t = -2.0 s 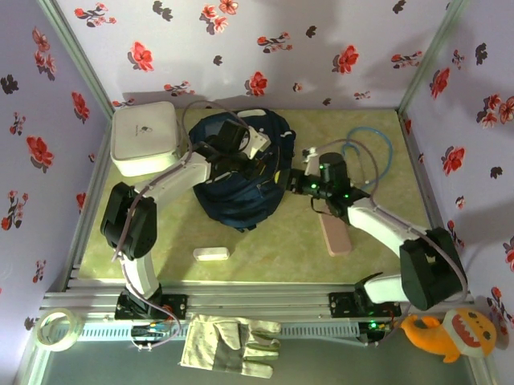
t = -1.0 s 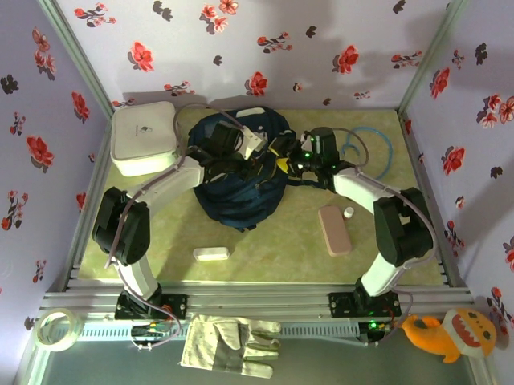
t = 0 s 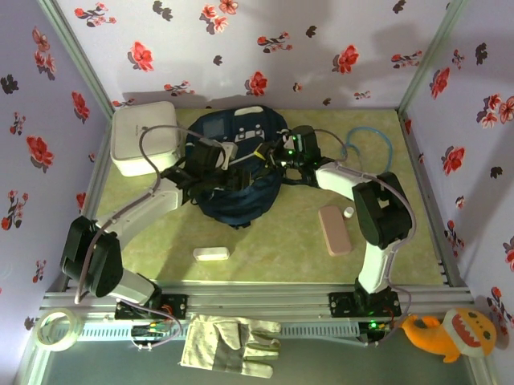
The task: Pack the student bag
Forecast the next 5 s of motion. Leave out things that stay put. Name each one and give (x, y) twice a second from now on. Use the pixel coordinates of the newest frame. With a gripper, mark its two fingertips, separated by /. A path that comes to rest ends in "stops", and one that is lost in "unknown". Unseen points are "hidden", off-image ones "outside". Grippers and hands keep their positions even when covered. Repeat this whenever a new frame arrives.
navy blue backpack: (236, 164) (234, 164) (236, 163) (237, 161) (238, 160) (238, 160) (238, 160) (246, 161) (255, 161) (259, 161) (259, 161)
robot's left gripper: (233, 176)/(248, 178) (240, 185)/(251, 184) (242, 187)/(253, 186) (243, 184)/(254, 183) (249, 186)/(256, 185) (249, 184)/(253, 184) (249, 183)/(249, 183) (226, 192)/(227, 192) (243, 188)/(243, 188) (259, 192)/(259, 192) (260, 192)/(260, 192)
robot's right gripper: (255, 153)/(257, 156) (254, 149)/(255, 153) (254, 149)/(255, 153) (254, 148)/(254, 151) (254, 147)/(255, 151) (254, 147)/(255, 151) (257, 148)/(258, 152) (274, 147)/(275, 151) (282, 146)/(284, 159) (276, 161)/(281, 175) (277, 165)/(279, 170)

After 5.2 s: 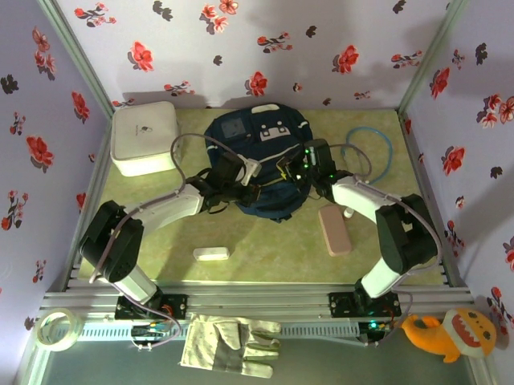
navy blue backpack: (259, 160) (262, 160) (262, 161) (260, 162) (248, 154) stops
pink pencil case: (335, 230) (335, 230) (335, 230) (335, 230) (335, 230) (335, 230) (335, 230) (335, 230) (333, 229) (330, 227) (330, 220)
robot's left gripper: (256, 192)/(257, 192) (234, 185)/(234, 185) (224, 174)/(224, 174) (215, 161)/(216, 162) (177, 150)/(196, 151) (155, 153)/(186, 150) (154, 152)/(184, 149) (161, 153)/(190, 151) (163, 155)/(193, 153) (179, 157)/(207, 160) (222, 161)/(241, 174)
robot's right gripper: (280, 165)/(281, 167) (283, 158)/(284, 160) (282, 154)/(283, 156) (277, 151)/(279, 153) (252, 150)/(258, 158) (284, 163)/(306, 176) (324, 219)/(351, 230) (322, 228)/(350, 237) (314, 229)/(339, 235) (316, 229)/(338, 237) (317, 221)/(335, 228)

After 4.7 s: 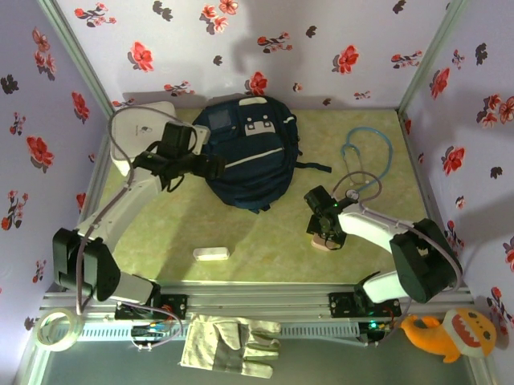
navy blue backpack: (245, 152) (245, 152) (245, 152) (245, 152) (247, 152) (255, 164) (260, 168) (261, 169) (260, 168) stops
pink pencil case: (329, 226) (329, 216) (328, 209) (327, 209) (324, 205) (305, 182) (283, 171) (267, 163) (262, 160) hidden hidden
robot's left gripper: (192, 157)/(220, 163) (236, 164)/(249, 178) (251, 165)/(258, 175) (254, 170)/(257, 174) (253, 151)/(253, 152) (258, 141)/(259, 142) (265, 136)/(265, 136) (262, 129)/(263, 130) (262, 130)/(262, 130) (262, 130)/(262, 130) (260, 127)/(260, 127)
robot's right gripper: (317, 229)/(335, 236) (317, 215)/(335, 222) (316, 211)/(334, 219) (315, 210)/(332, 218) (312, 206)/(330, 214) (294, 186)/(310, 193) (268, 171)/(283, 179) (251, 159)/(268, 171) (257, 165)/(267, 173) (250, 159)/(255, 163) (251, 154)/(256, 161)

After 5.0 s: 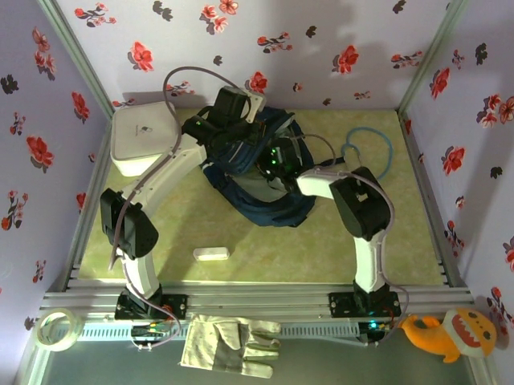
navy blue backpack: (259, 165) (261, 167) (260, 166) (260, 166) (259, 165) (258, 165) (257, 165) (263, 161) (271, 157) stops
robot's left gripper: (260, 127)/(260, 127) (265, 131)/(273, 132) (227, 160)/(239, 156) (215, 176)/(223, 171) (223, 175)/(229, 170) (219, 179)/(225, 174) (222, 180)/(227, 175) (232, 173)/(232, 173) (250, 169)/(251, 169) stops
robot's right gripper: (250, 154)/(255, 161) (313, 150)/(321, 163) (318, 154)/(333, 169) (302, 166)/(317, 180) (293, 170)/(307, 183) (290, 175)/(301, 185) (288, 175)/(297, 183) (293, 154)/(302, 162) (312, 152)/(326, 163) (272, 178)/(286, 183) (254, 189)/(264, 192)

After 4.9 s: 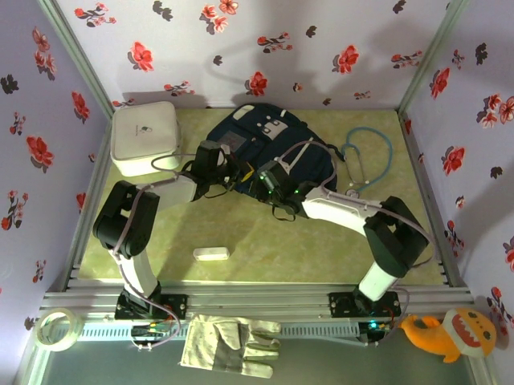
navy blue backpack: (272, 157) (272, 157) (272, 157) (272, 157) (271, 156) (269, 156) (268, 156) (268, 156) (262, 155) stops
robot's left gripper: (253, 170)/(253, 170) (253, 171)/(253, 170) (253, 170)/(253, 170) (251, 169)/(251, 169) (248, 170)/(248, 170) (245, 169)/(245, 169) (244, 169)/(244, 169) (243, 168)/(243, 168) (231, 168)/(231, 168) (225, 176)/(233, 170) (255, 168)/(267, 172)
robot's right gripper: (256, 188)/(266, 191) (254, 186)/(260, 188) (256, 186)/(261, 187) (261, 187)/(262, 187) (276, 195)/(280, 196) (272, 195)/(278, 196) (270, 197)/(275, 197) (278, 192)/(279, 192) (298, 188)/(301, 188) (282, 187)/(296, 190) (296, 180)/(311, 187)

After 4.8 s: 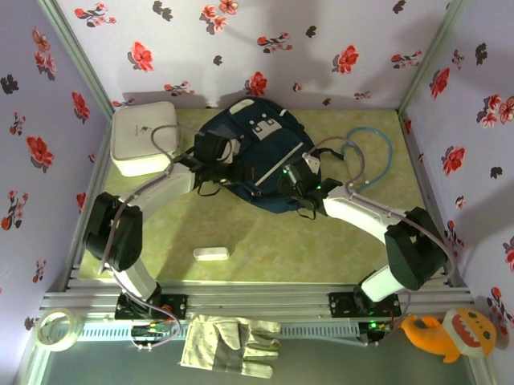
navy blue backpack: (259, 155) (259, 155) (259, 154) (259, 154) (262, 154) (266, 155) (268, 155) stops
robot's left gripper: (239, 177)/(250, 175) (270, 176)/(279, 184) (279, 179)/(282, 183) (282, 165)/(282, 165) (287, 143)/(287, 143) (287, 143)/(287, 143) (291, 144)/(291, 144) (292, 144)/(292, 144) (292, 143)/(292, 143) (288, 140)/(297, 141) (237, 151)/(249, 146)
robot's right gripper: (286, 181)/(301, 187) (318, 184)/(333, 195) (325, 190)/(339, 202) (320, 185)/(332, 194) (292, 187)/(303, 190) (273, 185)/(280, 186) (271, 182)/(279, 183) (267, 182)/(273, 182) (273, 177)/(273, 177) (275, 180)/(275, 180) (274, 183)/(274, 183)

